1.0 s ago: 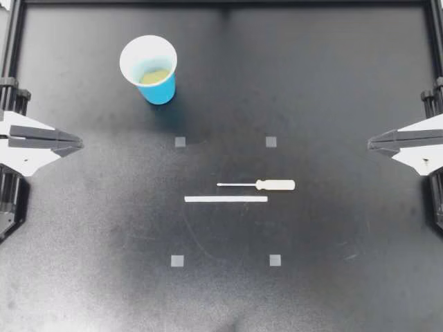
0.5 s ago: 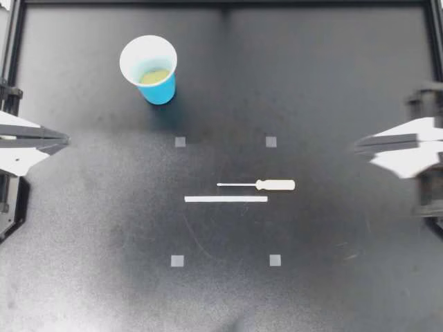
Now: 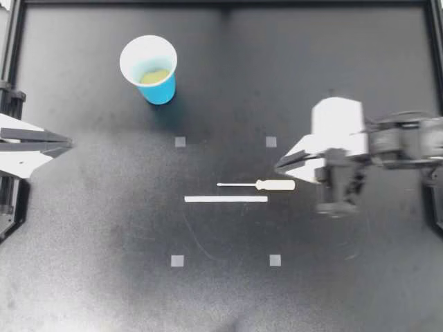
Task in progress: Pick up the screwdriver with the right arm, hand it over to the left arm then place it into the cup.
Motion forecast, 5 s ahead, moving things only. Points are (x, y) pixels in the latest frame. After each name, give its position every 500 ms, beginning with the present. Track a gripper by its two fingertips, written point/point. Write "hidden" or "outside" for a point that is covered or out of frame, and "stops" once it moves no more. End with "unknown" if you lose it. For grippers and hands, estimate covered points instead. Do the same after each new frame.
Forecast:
yellow-handled screwdriver: (259, 185) (259, 185) (259, 185) (256, 183) (249, 178) (235, 174) (213, 173) (201, 167) (196, 160) (192, 153) (170, 116)
robot's left gripper: (61, 142)/(60, 148) (64, 144)/(64, 150) (65, 145)/(65, 151) (65, 145)/(65, 151) (77, 150)/(76, 156) (124, 146)/(123, 173) (169, 127)/(170, 178) (182, 135)/(181, 182) (181, 152)/(181, 154) (181, 153)/(181, 154) (165, 124)/(165, 125)
robot's right gripper: (281, 174)/(281, 162) (262, 198)/(263, 162) (262, 201)/(262, 167) (266, 191)/(266, 174) (267, 186)/(268, 180) (244, 172)/(245, 166) (224, 180)/(224, 173) (207, 166)/(208, 159) (206, 164)/(206, 157) (205, 176)/(207, 142) (216, 175)/(218, 128)

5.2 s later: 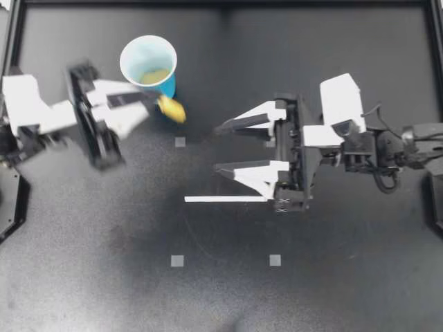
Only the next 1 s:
yellow-handled screwdriver: (162, 102) (137, 52) (142, 48)
robot's left gripper: (143, 84)/(144, 85) (122, 41)/(123, 42) (136, 40)/(137, 41)

